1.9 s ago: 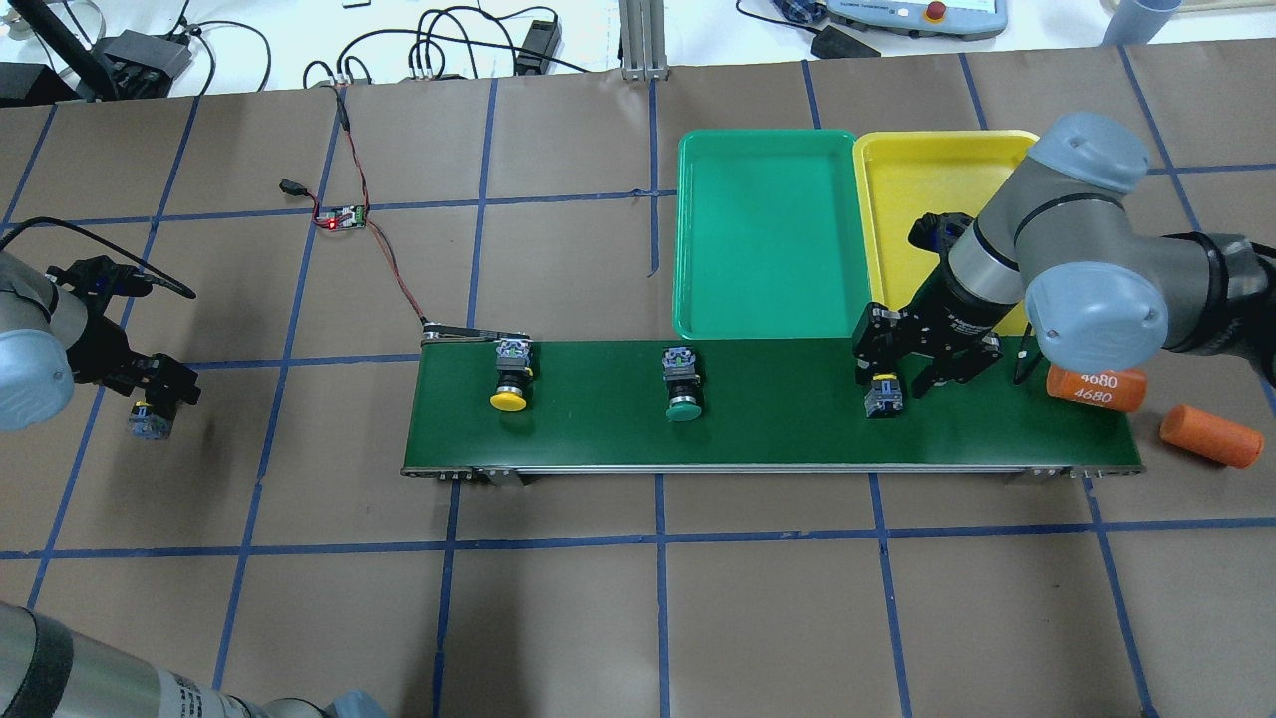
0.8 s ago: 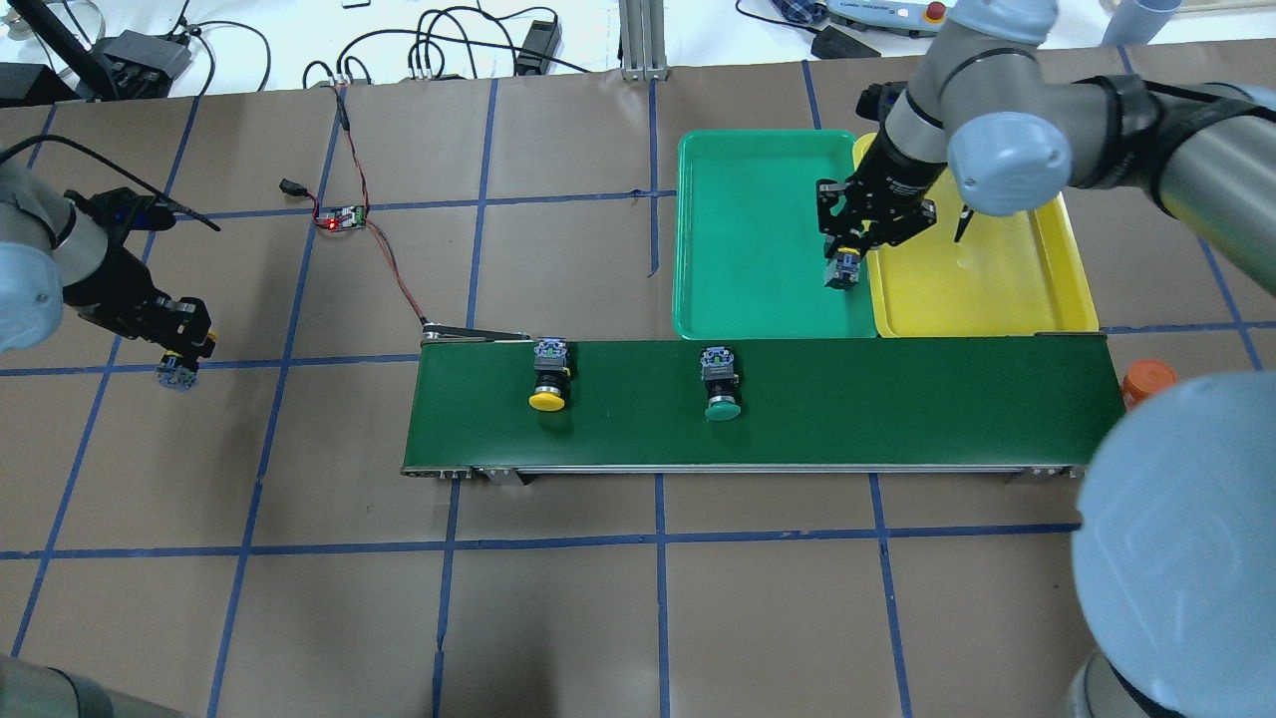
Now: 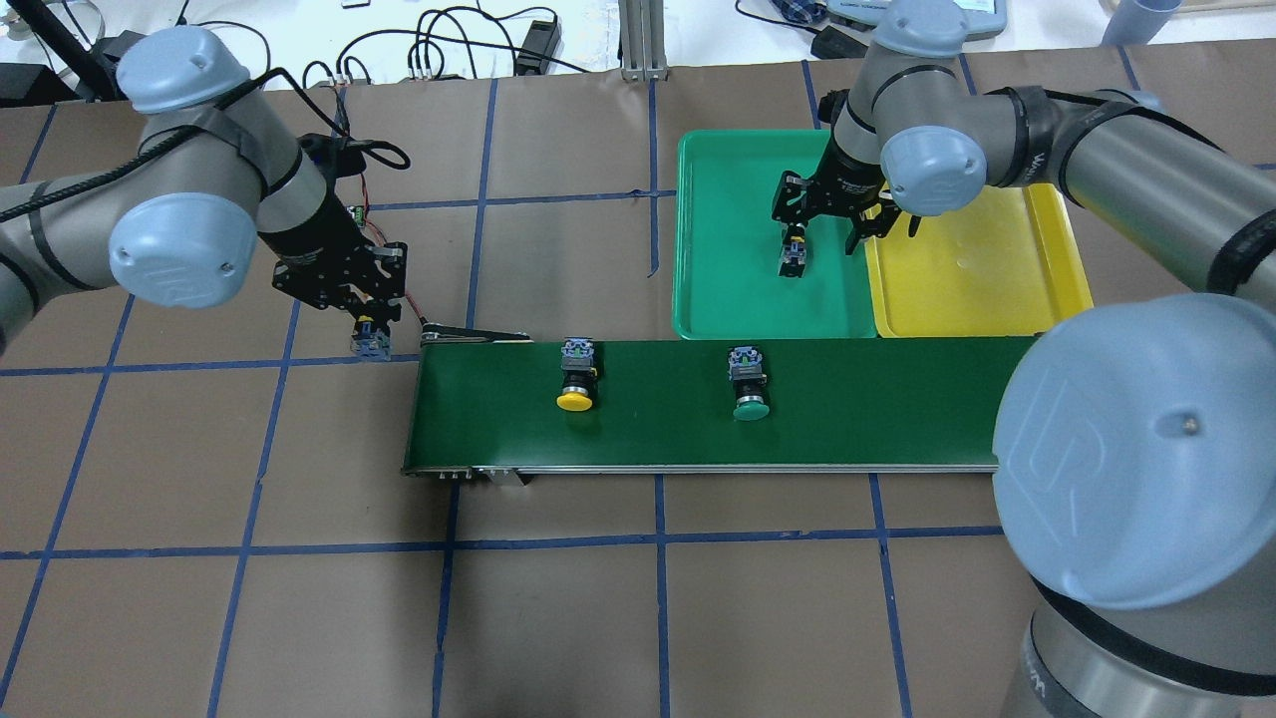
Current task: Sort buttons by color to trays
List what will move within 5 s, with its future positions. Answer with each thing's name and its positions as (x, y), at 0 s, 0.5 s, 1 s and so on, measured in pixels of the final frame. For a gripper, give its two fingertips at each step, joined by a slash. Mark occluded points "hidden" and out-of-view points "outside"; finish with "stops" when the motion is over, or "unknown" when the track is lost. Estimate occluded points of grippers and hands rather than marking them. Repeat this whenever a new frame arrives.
green mushroom push button: (748, 383) (764, 383) (782, 383) (799, 383) (816, 383) (834, 383) (851, 383) (869, 383) (887, 383) (905, 383) (922, 383)
yellow push button: (576, 375) (593, 375) (609, 375) (627, 375) (643, 375) (659, 375) (676, 375) (694, 375) (711, 375) (729, 375) (745, 375)
yellow push button: (371, 327) (420, 355) (432, 376) (451, 382) (470, 381) (486, 381) (503, 381) (520, 381) (538, 381) (554, 381) (570, 381)
robot's left gripper: (368, 323)/(395, 319) (419, 352)/(445, 349) (427, 371)/(453, 369) (410, 375)/(467, 369) (361, 321)/(442, 312) (301, 308)/(396, 298) (251, 324)/(356, 316) (250, 339)/(356, 331) stops
robot's right gripper: (791, 238)/(843, 247) (860, 276)/(935, 279) (914, 325)/(993, 326) (899, 328)/(978, 335) (929, 332)/(1007, 340) (922, 341)/(999, 349) (900, 338)/(973, 351) (896, 341)/(970, 354) (896, 345)/(971, 357) (897, 354)/(973, 363) (896, 360)/(971, 367)

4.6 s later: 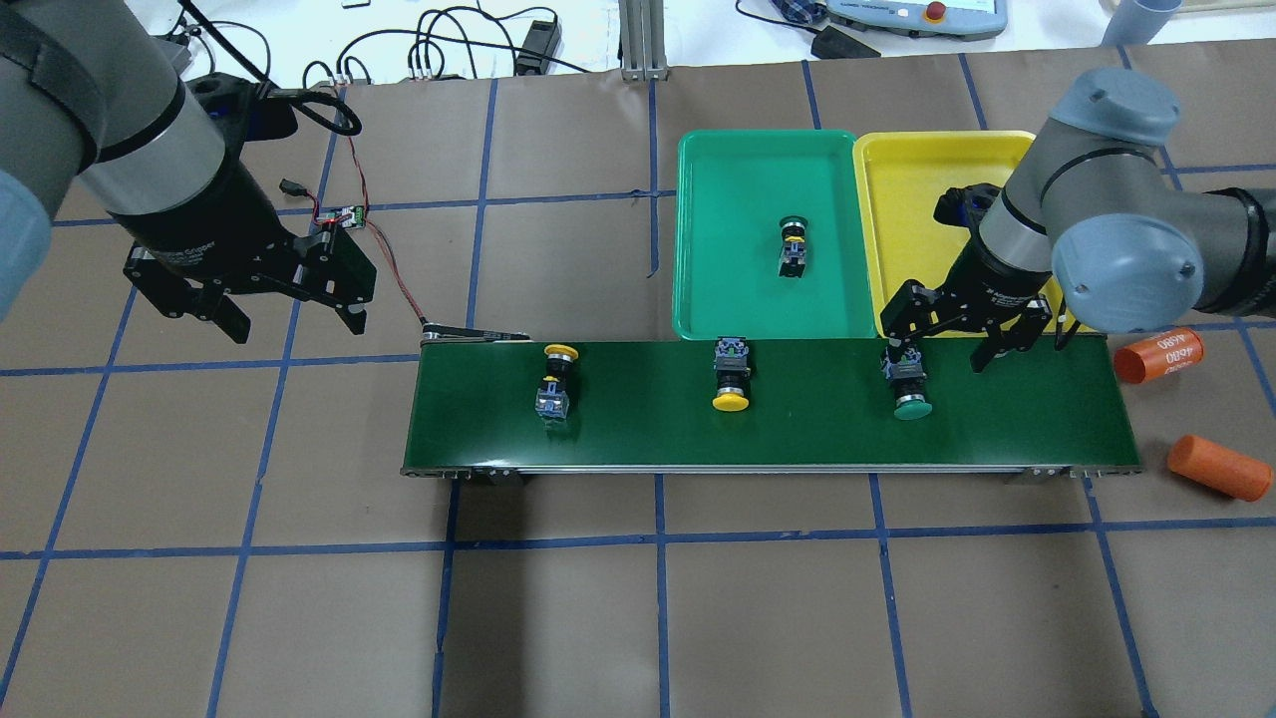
green mushroom push button: (907, 383) (924, 383) (936, 346) (918, 280) (827, 213) stops
yellow push button: (732, 375) (747, 375) (763, 375) (780, 375) (798, 375) (816, 374) (834, 373) (854, 373) (873, 373) (892, 373) (911, 373)
yellow push button: (556, 381) (572, 381) (588, 381) (604, 381) (622, 381) (639, 381) (657, 381) (675, 381) (693, 381) (713, 381) (732, 380)
robot's right gripper: (896, 355)/(972, 364) (897, 361)/(970, 368) (917, 359)/(953, 361) (903, 248)/(936, 252) (812, 196)/(848, 201) (826, 191)/(896, 193) (887, 274)/(967, 277) (913, 322)/(989, 336) (916, 330)/(987, 346) (916, 334)/(987, 350) (913, 340)/(983, 356)

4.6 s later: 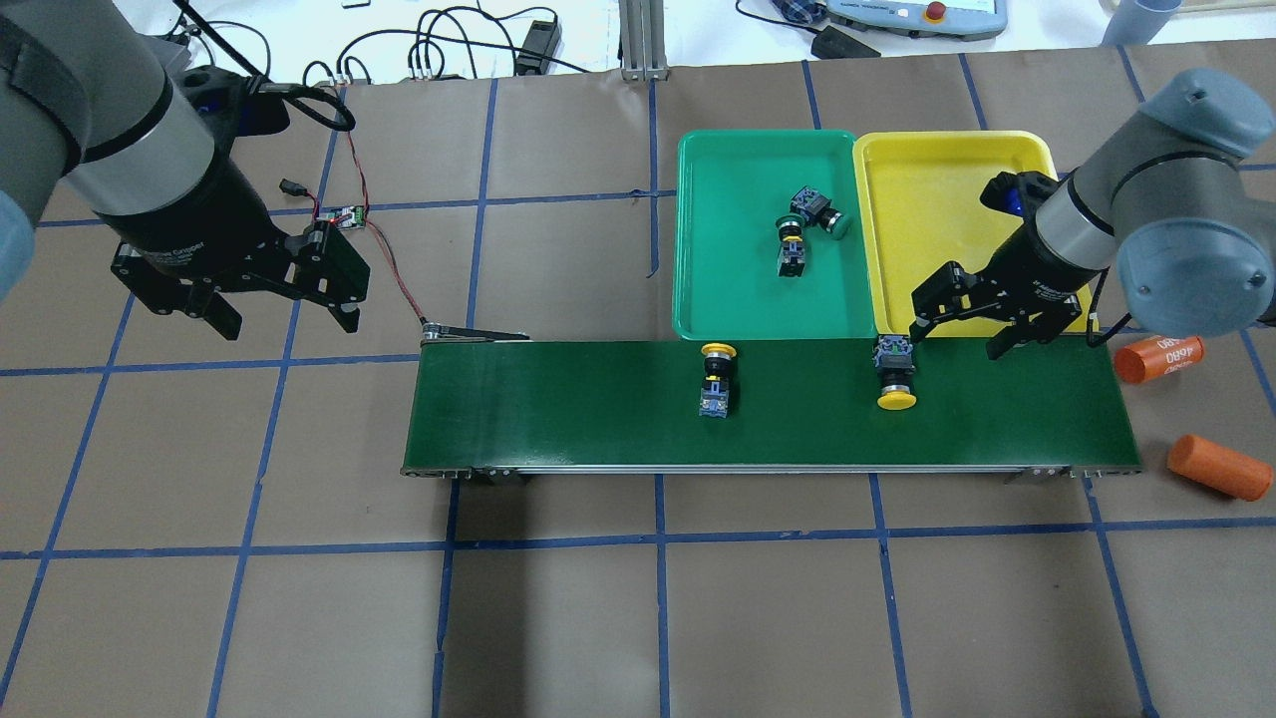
yellow push button: (895, 373) (914, 373) (933, 373) (953, 356) (977, 284) (984, 245) (963, 267) stops
yellow push button: (716, 381) (734, 380) (753, 380) (772, 379) (790, 379) (808, 379) (827, 379) (846, 379) (864, 379) (882, 379) (902, 379)
robot's right gripper: (916, 334)/(987, 350) (912, 341)/(982, 357) (909, 344)/(978, 359) (928, 351)/(960, 357) (957, 273)/(991, 277) (972, 214)/(1019, 218) (951, 259)/(1026, 266) (926, 325)/(999, 337) (909, 329)/(980, 344) stops

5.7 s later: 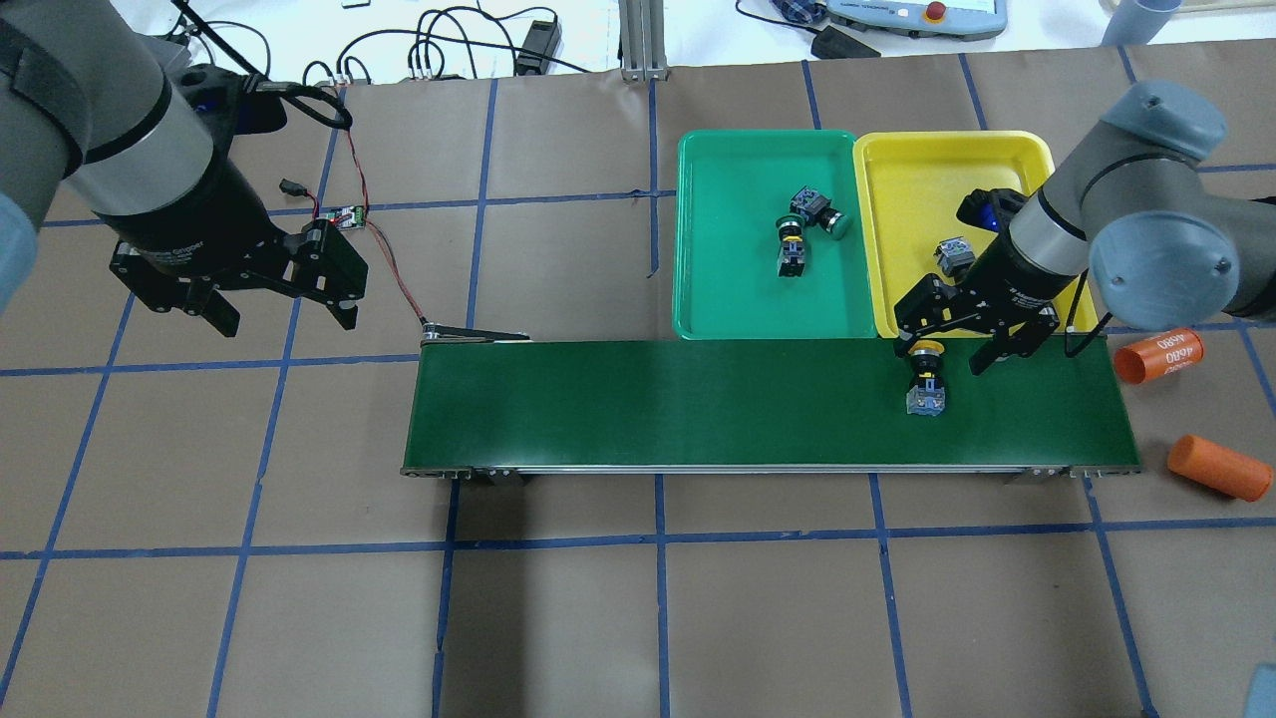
yellow push button: (925, 379) (946, 367) (970, 300) (922, 256) (893, 229) stops
robot's right gripper: (900, 349)/(970, 365) (926, 369)/(956, 375) (954, 284)/(980, 287) (931, 212)/(971, 218) (952, 188)/(1037, 191) (943, 242)/(1049, 236) (912, 210)/(1018, 203) (892, 215)/(999, 215) (914, 232)/(1025, 222) (883, 228)/(992, 224) (901, 238)/(1014, 232)

